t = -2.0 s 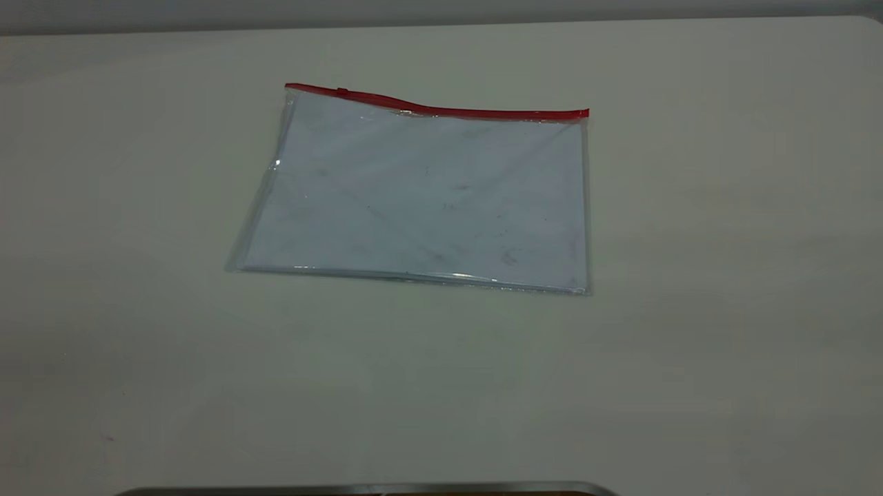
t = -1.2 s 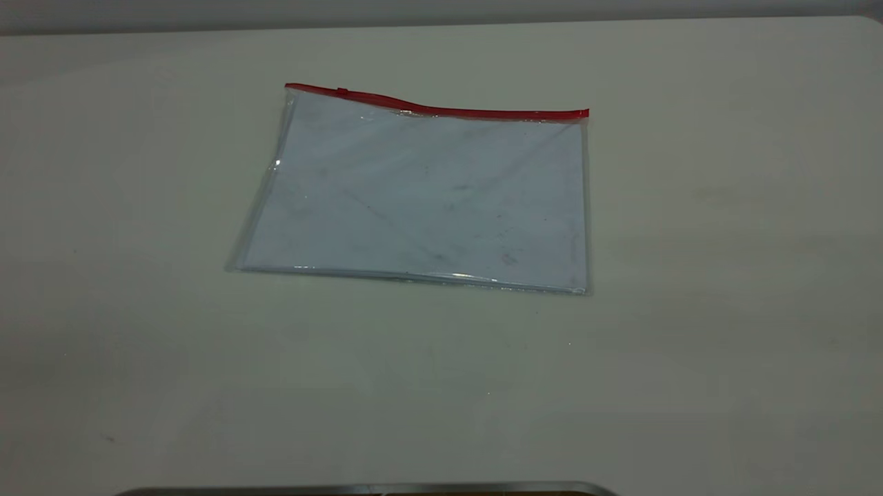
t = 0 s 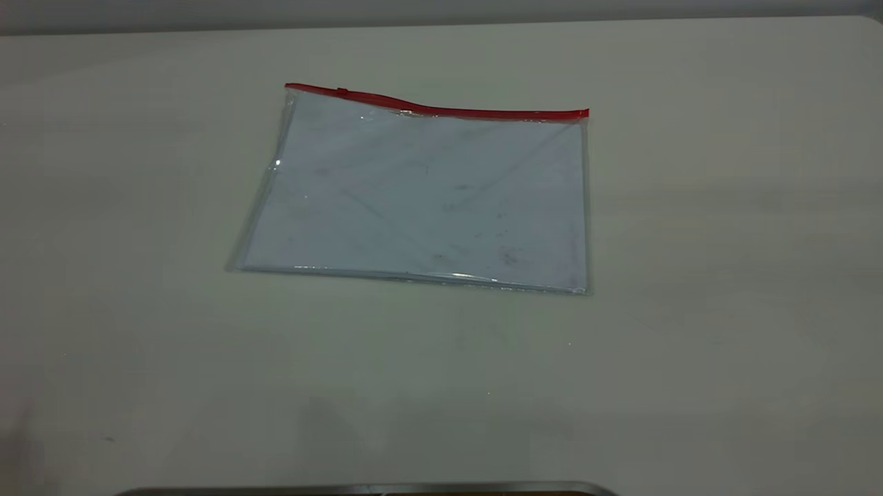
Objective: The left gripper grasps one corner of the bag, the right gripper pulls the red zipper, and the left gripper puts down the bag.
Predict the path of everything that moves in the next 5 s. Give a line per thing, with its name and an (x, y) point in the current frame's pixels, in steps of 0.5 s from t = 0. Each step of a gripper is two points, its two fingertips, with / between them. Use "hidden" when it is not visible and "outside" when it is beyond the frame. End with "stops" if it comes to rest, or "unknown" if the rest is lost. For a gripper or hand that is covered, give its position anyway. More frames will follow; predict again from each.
clear plastic bag with red zip strip: (424, 193) (424, 193) (424, 193) (424, 193) (424, 193) (424, 191) (428, 194) (435, 223) (466, 235) (490, 239) (504, 244)
red zipper slider: (341, 92) (341, 92) (341, 92) (341, 92) (341, 91) (344, 85) (364, 76) (415, 79) (463, 79) (492, 74) (513, 68)
robot's left gripper: outside outside/(10, 22) (152, 66)/(203, 59) (243, 92)/(279, 88) (283, 117)/(315, 109) (308, 120)/(327, 114) (325, 102)/(326, 104) (370, 98)/(369, 101) (423, 92)/(421, 96) (445, 86)/(443, 90) (470, 76)/(469, 79)
robot's right gripper: outside outside outside outside outside outside outside (642, 22)/(689, 6) (503, 43)/(540, 30) (486, 88)/(520, 74) (480, 76)/(507, 66)

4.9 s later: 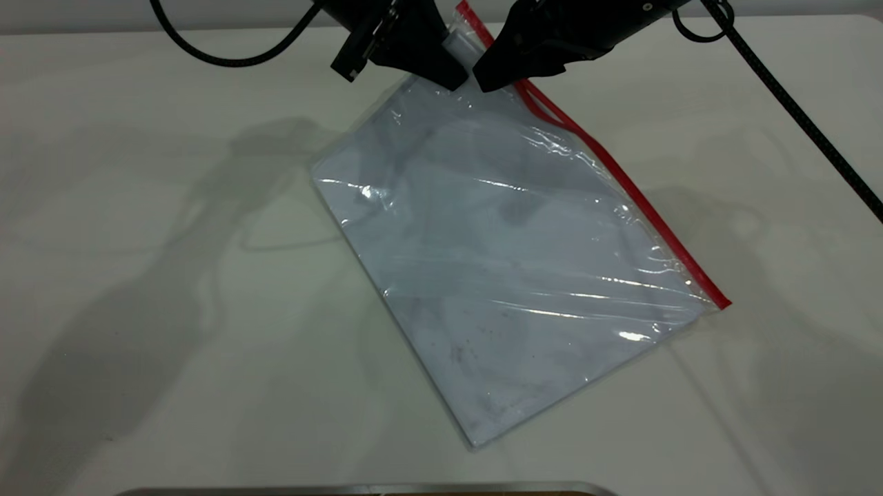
clear plastic bag with red zip strip: (504, 244) (505, 245) (503, 247) (501, 246) (501, 246) (518, 248) (524, 249) (514, 230) (480, 189) (492, 198) (508, 208)
red zipper slider: (512, 69) (516, 65) (517, 65) (515, 69) (516, 72) (539, 68) (553, 76) (555, 86) (523, 59) (531, 71) (549, 81)
robot's left gripper: (468, 78)/(466, 82) (471, 74)/(469, 78) (470, 75)/(469, 79) (466, 80)/(465, 83) (466, 80)/(465, 84) (489, 74)/(487, 77) (493, 76)/(492, 79) (487, 60)/(486, 64) (445, 41)/(445, 44) (457, 51)/(455, 54) (480, 58)/(478, 61)
robot's right gripper: (479, 76)/(509, 66) (493, 71)/(495, 70) (493, 72)/(495, 71) (484, 76)/(501, 70) (494, 77)/(500, 75) (537, 76)/(539, 76) (549, 92)/(551, 92) (562, 106)/(566, 105) (599, 139)/(604, 137) (568, 102)/(592, 90) (555, 75)/(575, 66)

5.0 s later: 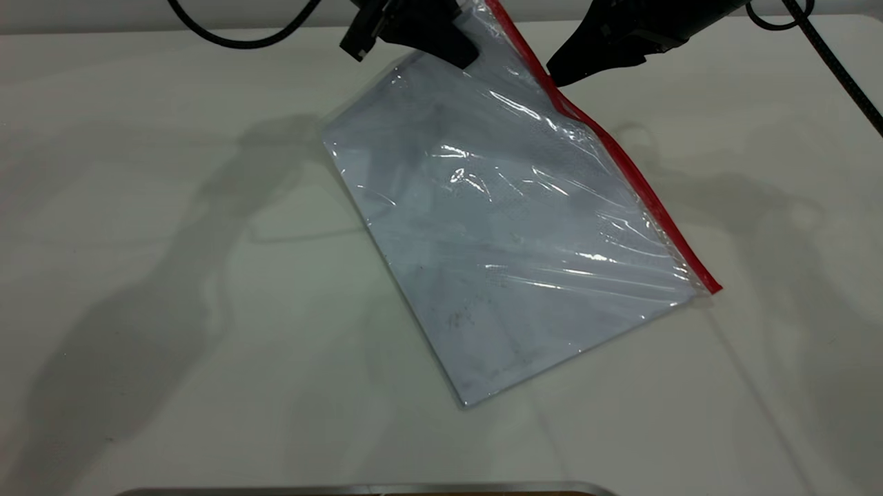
clear plastic bag with red zip strip: (508, 208) (514, 199) (517, 197) (518, 197) (518, 197) (514, 193) (507, 191) (504, 192) (499, 200) (493, 211) (490, 216)
red zipper slider: (549, 81) (558, 74) (562, 72) (572, 81) (585, 94) (618, 128) (675, 186) (713, 222) (709, 231) (694, 234) (686, 236)
robot's left gripper: (480, 58)/(478, 61) (492, 43)/(491, 47) (494, 41)/(493, 45) (494, 41)/(493, 45) (494, 41)/(493, 45) (483, 35)/(482, 38) (454, 27)/(453, 30) (452, 30)/(452, 33) (444, 24)/(443, 32) outside/(434, 13) outside
robot's right gripper: (555, 75)/(575, 66) (555, 74)/(573, 67) (556, 74)/(572, 67) (566, 70)/(570, 68) (582, 89)/(583, 88) (624, 135)/(626, 134) (687, 195)/(688, 194) (728, 236)/(730, 235) (705, 220)/(720, 216) (664, 137)/(700, 124) outside

